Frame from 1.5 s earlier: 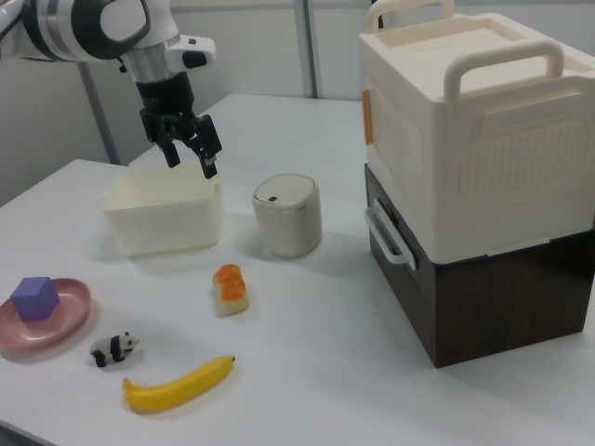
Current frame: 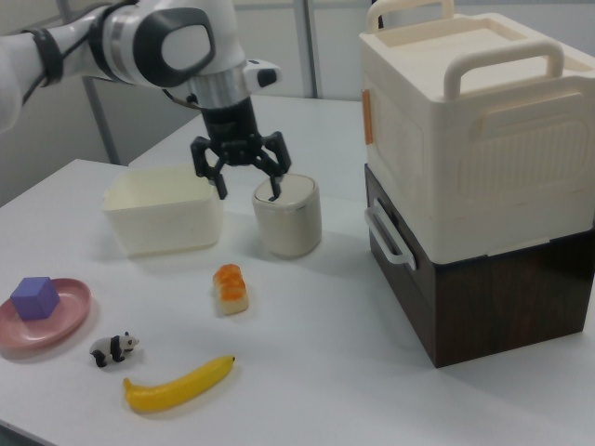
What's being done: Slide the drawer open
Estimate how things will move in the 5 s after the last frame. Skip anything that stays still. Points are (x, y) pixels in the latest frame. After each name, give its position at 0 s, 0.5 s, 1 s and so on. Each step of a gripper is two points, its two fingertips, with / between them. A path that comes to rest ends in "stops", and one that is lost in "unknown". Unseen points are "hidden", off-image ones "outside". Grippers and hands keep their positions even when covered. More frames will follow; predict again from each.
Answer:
dark wooden drawer with white handle: (418, 238) (418, 238) (418, 238) (418, 238) (418, 238) (417, 238) (415, 239) (411, 240) (398, 245) (385, 249) (377, 252)
gripper: (277, 196)/(227, 198) (333, 209)/(284, 221) (367, 221)/(322, 241) (382, 224)/(341, 248) (381, 232)/(357, 247) (386, 235)/(367, 247) (381, 238)/(375, 242) (379, 239)/(374, 242) (353, 245)/(347, 248) (338, 248)/(332, 252) (336, 241)/(319, 250)

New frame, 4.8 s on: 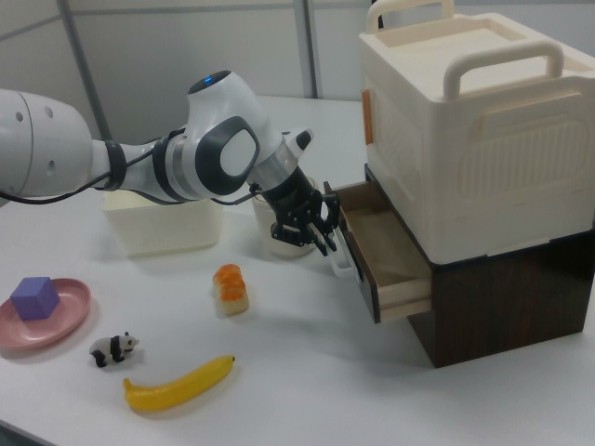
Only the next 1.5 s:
gripper: (334, 249)/(328, 252) (323, 229)/(282, 243) (246, 201)/(205, 203) (209, 191)/(172, 186)

